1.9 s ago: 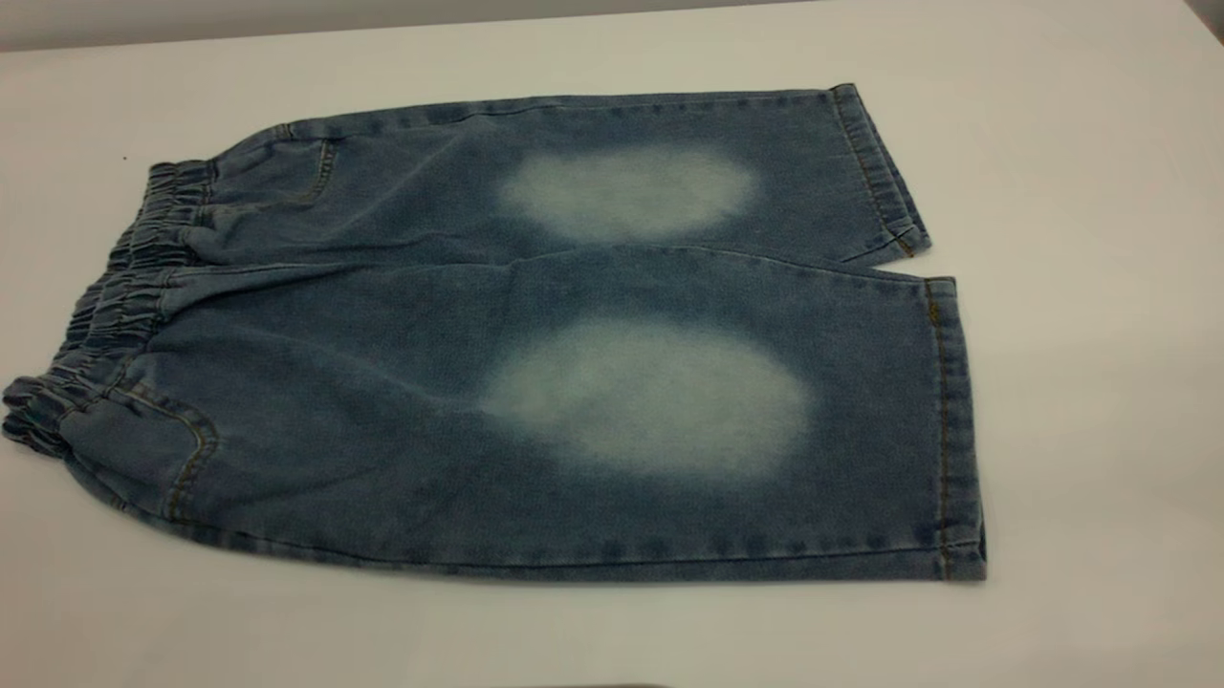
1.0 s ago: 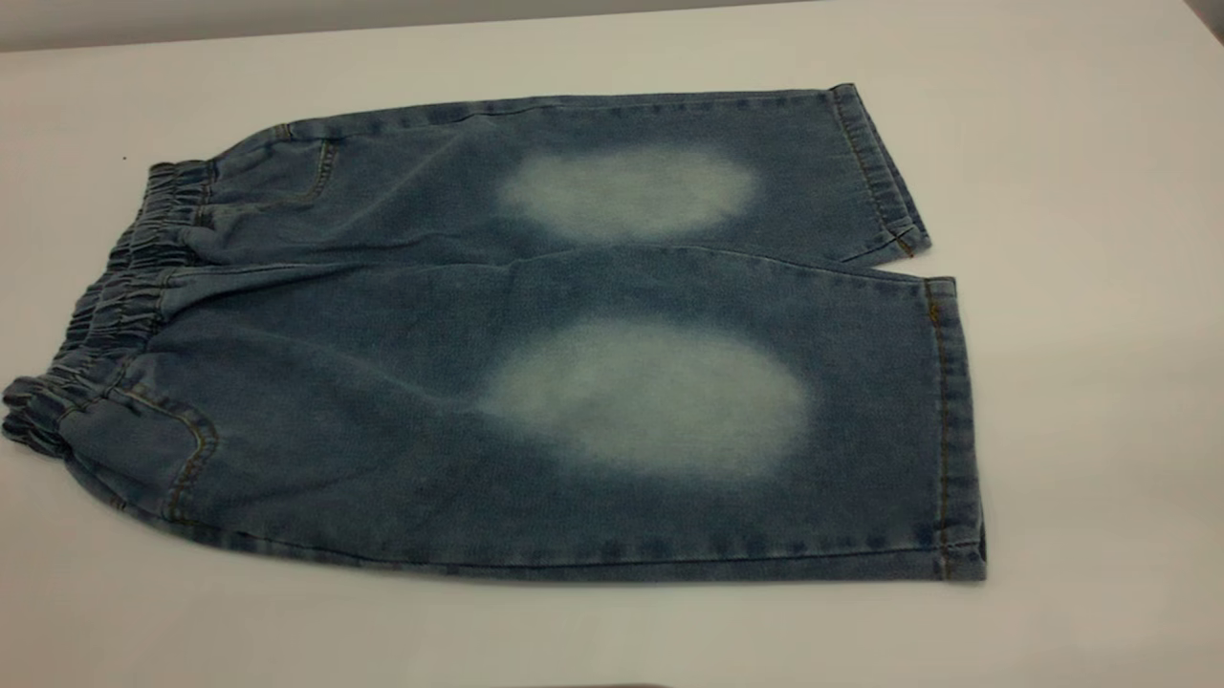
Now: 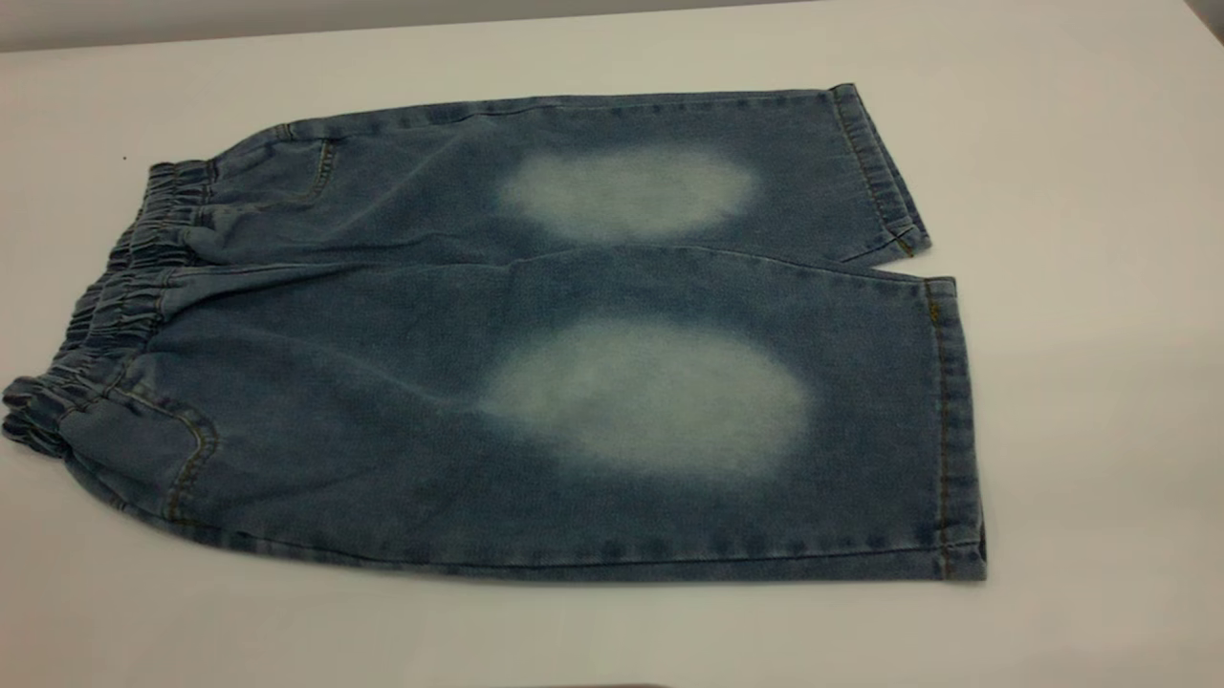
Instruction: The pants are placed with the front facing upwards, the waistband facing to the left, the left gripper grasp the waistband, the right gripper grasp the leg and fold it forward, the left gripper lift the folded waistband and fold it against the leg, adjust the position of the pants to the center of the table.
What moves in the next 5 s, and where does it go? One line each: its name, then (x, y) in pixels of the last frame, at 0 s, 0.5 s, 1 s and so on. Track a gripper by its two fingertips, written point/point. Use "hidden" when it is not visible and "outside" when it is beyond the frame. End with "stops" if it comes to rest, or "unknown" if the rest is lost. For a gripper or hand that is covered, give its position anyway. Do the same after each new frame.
robot's left gripper: outside outside outside outside outside outside/(39, 413) outside/(66, 432) (36, 444)/(46, 441) (11, 370)/(18, 368) (90, 316)/(97, 314) (139, 308)/(146, 306)
robot's right gripper: outside outside outside (1218, 213)/outside (1087, 211)/(1164, 252) (1073, 202)/(1148, 244) (1073, 201)/(1148, 243) (1074, 201)/(1149, 242) (1037, 340)/(1115, 390) (980, 532)/(1046, 580) (951, 498)/(1010, 542)

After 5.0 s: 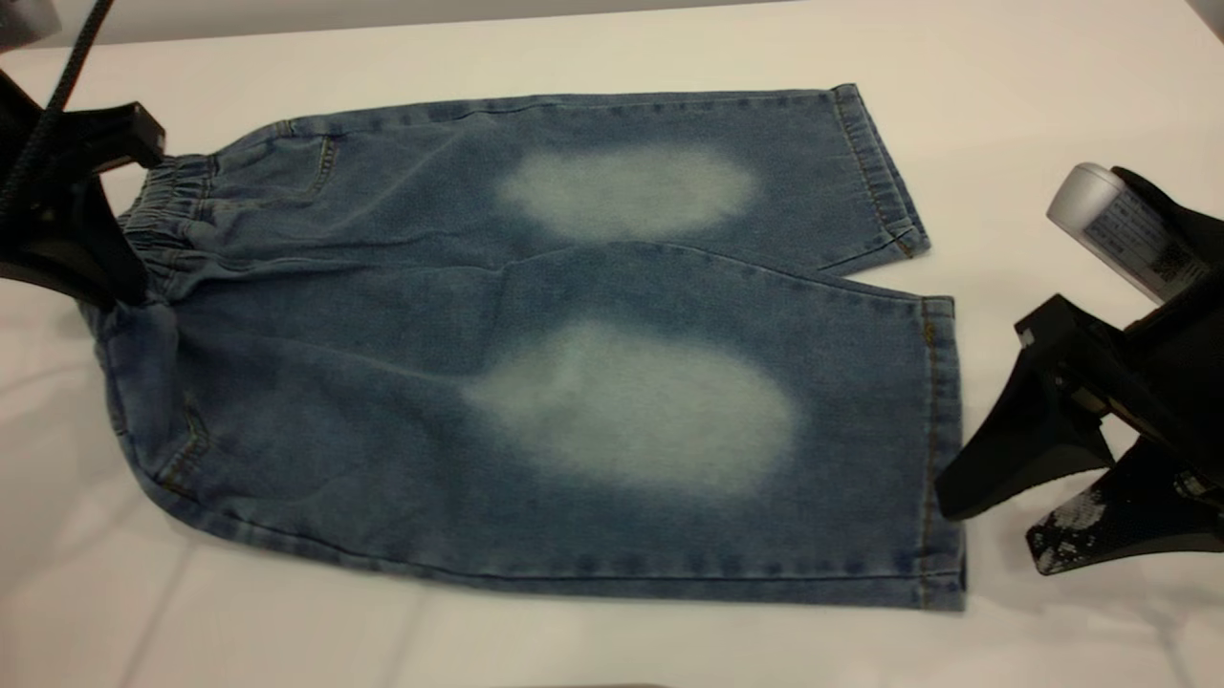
blue denim pants: (539, 348) (551, 344) (553, 344) (549, 340) (540, 311) (530, 282) (522, 240) (516, 181) (507, 141) (515, 151) (525, 158)
robot's left gripper: (134, 306)/(141, 304) (196, 308)/(203, 307) (196, 308)/(203, 307) (196, 308)/(203, 307) (195, 316)/(202, 315) (213, 334)/(220, 332) (262, 130)/(268, 126) (219, 25)/(224, 19) outside (142, 86)/(148, 80) (196, 77)/(204, 70)
robot's right gripper: (949, 496)/(1007, 541) (974, 511)/(1036, 546) (930, 548)/(987, 591) (887, 486)/(931, 532) (912, 511)/(915, 514) (861, 250)/(862, 255) (865, 37)/(866, 42) (862, 49)/(863, 53) (864, 53)/(865, 57) (870, 58)/(871, 62) (868, 106)/(869, 110)

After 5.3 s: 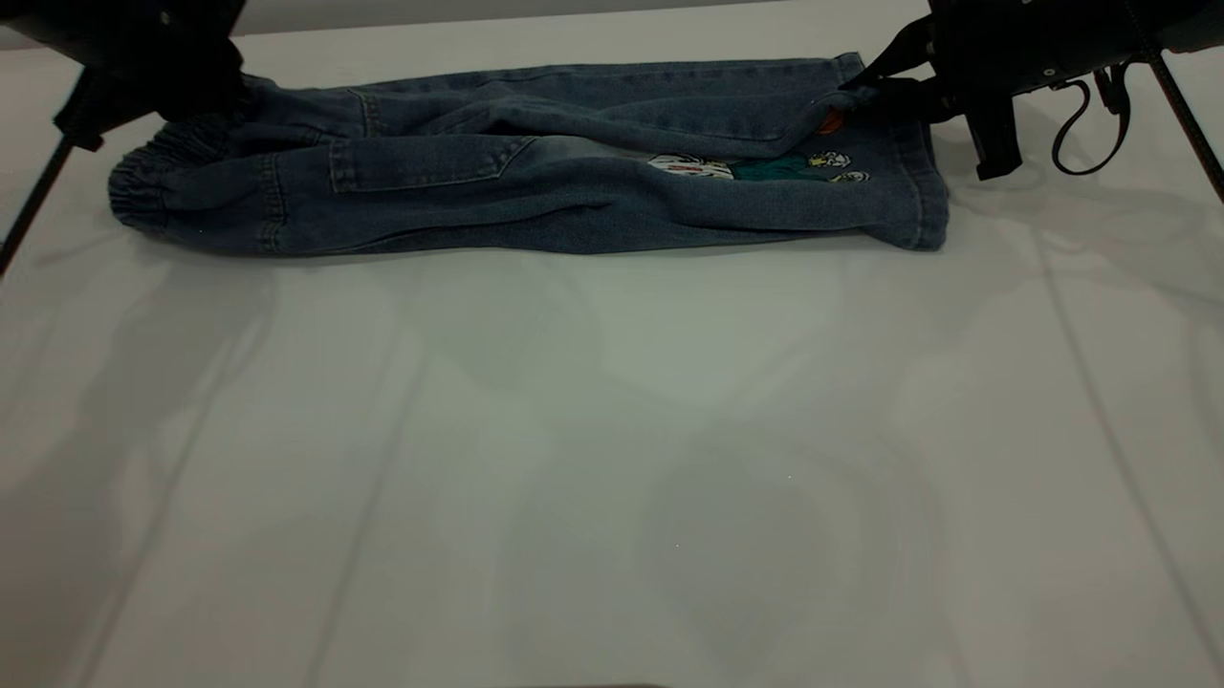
robot's left gripper: (226, 94)/(235, 86) (266, 120)/(286, 106) (193, 139)/(243, 93) (229, 111)/(290, 81) (231, 126)/(288, 106) (205, 125)/(259, 100) (45, 200)/(106, 162) (93, 263)/(157, 219) (127, 250)/(185, 202) (179, 245)/(226, 193) (210, 227)/(214, 223)
robot's right gripper: (868, 97)/(870, 103) (867, 84)/(870, 99) (863, 57)/(876, 114) outside/(835, 41) outside/(831, 52) outside/(825, 61) outside/(825, 63) outside/(825, 63) outside/(824, 64) outside/(825, 65) outside/(767, 66)

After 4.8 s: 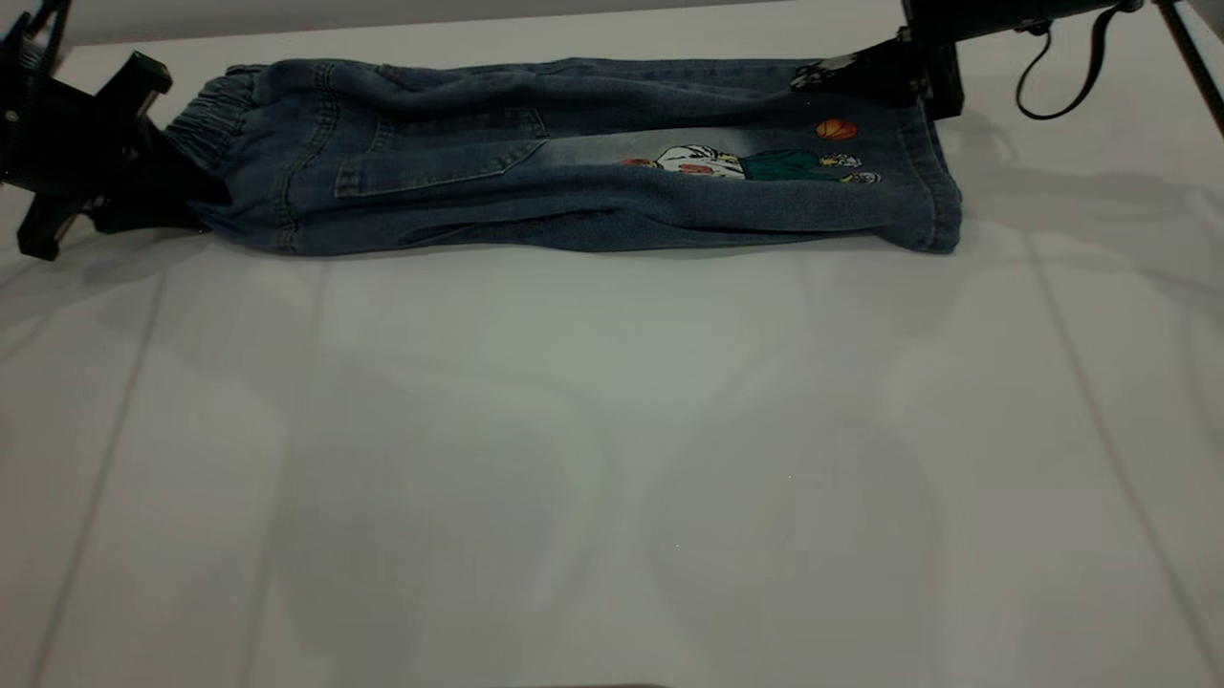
blue denim pants: (560, 157) (544, 146) (568, 143) (588, 151) (612, 157) (633, 166) (650, 176) (660, 179) stops
robot's left gripper: (208, 240)/(219, 228) (186, 106)/(190, 102) outside outside outside outside outside (771, 80)/(811, 73) outside outside outside
robot's right gripper: outside/(808, 65) (628, 4)/(658, 70) (546, 65)/(590, 119) (516, 119)/(563, 168) (678, 187)/(726, 221) (794, 54)/(837, 96) outside outside outside outside (634, 117)/(691, 84)

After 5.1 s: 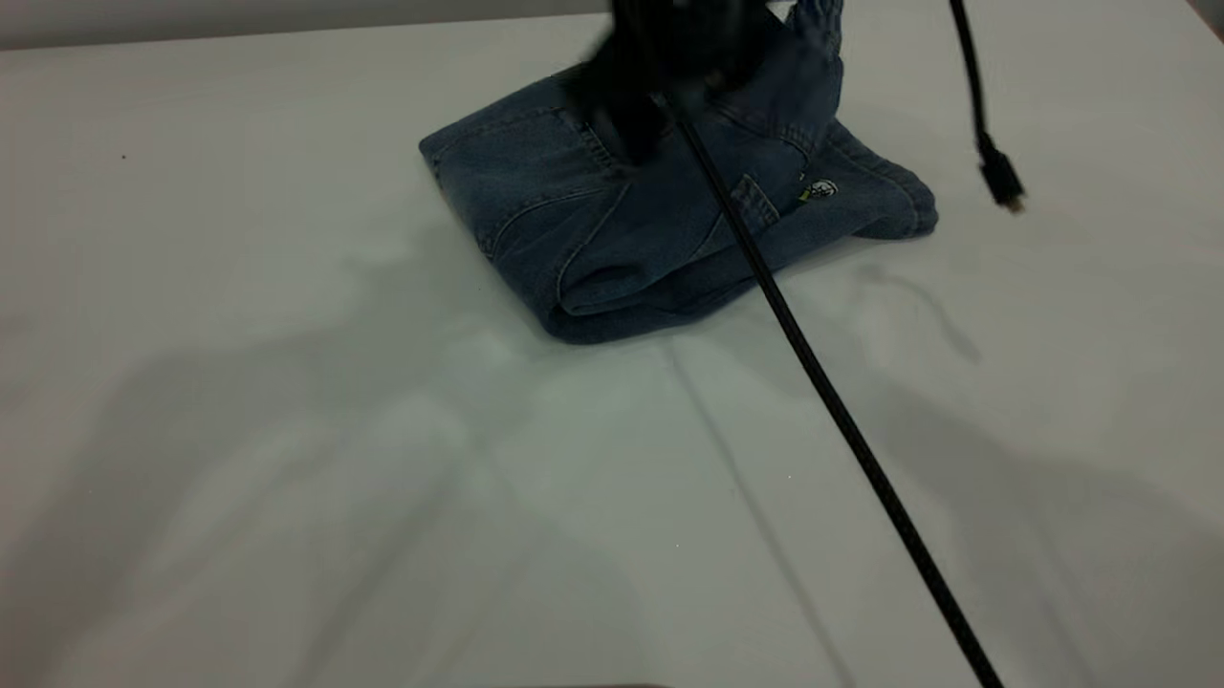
blue denim pants: (665, 176) (662, 194) (643, 224) stops
robot's right gripper: (676, 151)/(732, 118) (705, 273)/(773, 255) (582, 277)/(657, 286) outside outside stops

